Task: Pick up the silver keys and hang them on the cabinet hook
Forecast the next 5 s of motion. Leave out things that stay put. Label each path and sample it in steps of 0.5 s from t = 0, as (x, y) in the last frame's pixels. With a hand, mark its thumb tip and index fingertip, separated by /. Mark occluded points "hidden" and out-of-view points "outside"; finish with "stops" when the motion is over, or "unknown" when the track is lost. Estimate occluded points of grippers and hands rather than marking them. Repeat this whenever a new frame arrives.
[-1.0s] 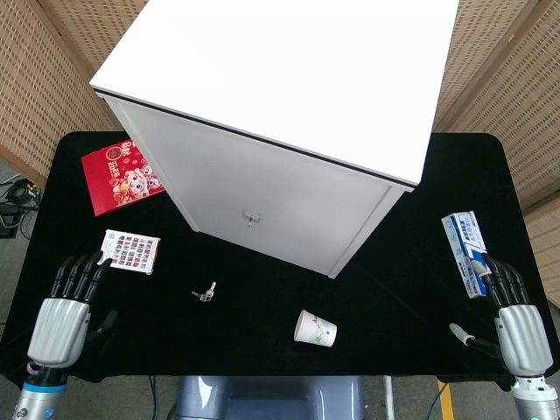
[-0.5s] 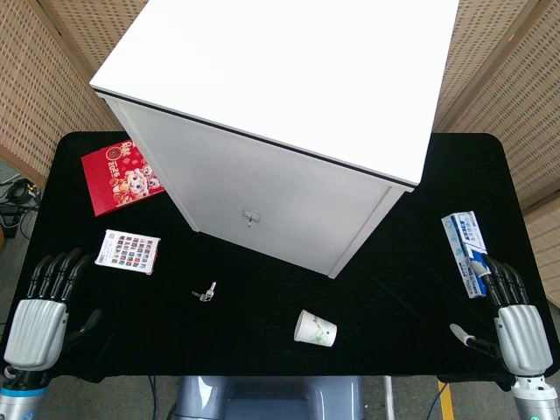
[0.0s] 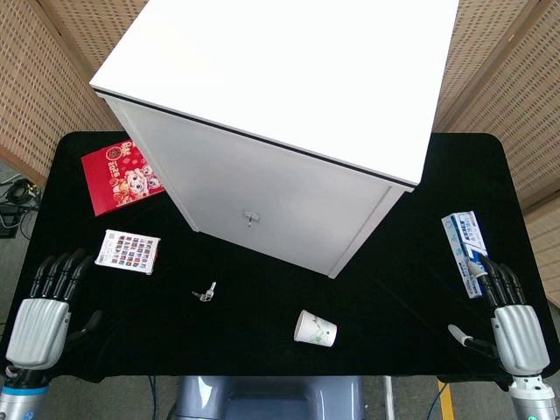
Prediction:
left hand: (100, 312)/(90, 257) (150, 313)/(157, 290) (184, 306)/(192, 294) (198, 303)/(204, 291) (200, 303)/(205, 291) (202, 302)/(207, 292) (203, 301)/(208, 292) (204, 300)/(210, 292) (206, 297)/(212, 290) (206, 283)/(213, 270) (215, 270)/(223, 259)
right hand: (451, 327)/(469, 262) (452, 326)/(473, 262) (454, 327)/(478, 262) (456, 326)/(480, 262) (457, 326)/(481, 262) (456, 326)/(481, 262) (457, 326)/(482, 262) (458, 326)/(484, 262) stops

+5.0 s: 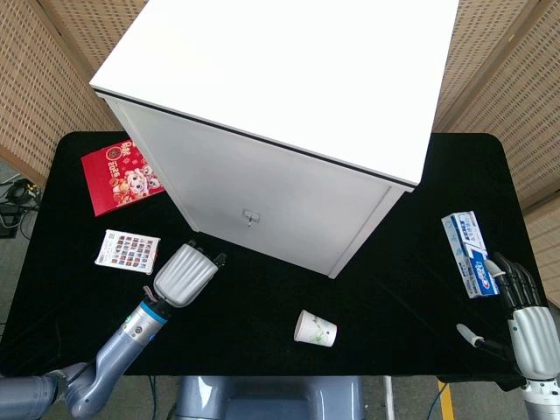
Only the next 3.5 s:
left hand: (215, 270)/(223, 259) (234, 260)/(244, 250) (251, 248)/(262, 237) (251, 239)/(260, 229) (252, 233)/(262, 222) (256, 234)/(266, 223) (253, 234)/(263, 224) (248, 234)/(256, 223)

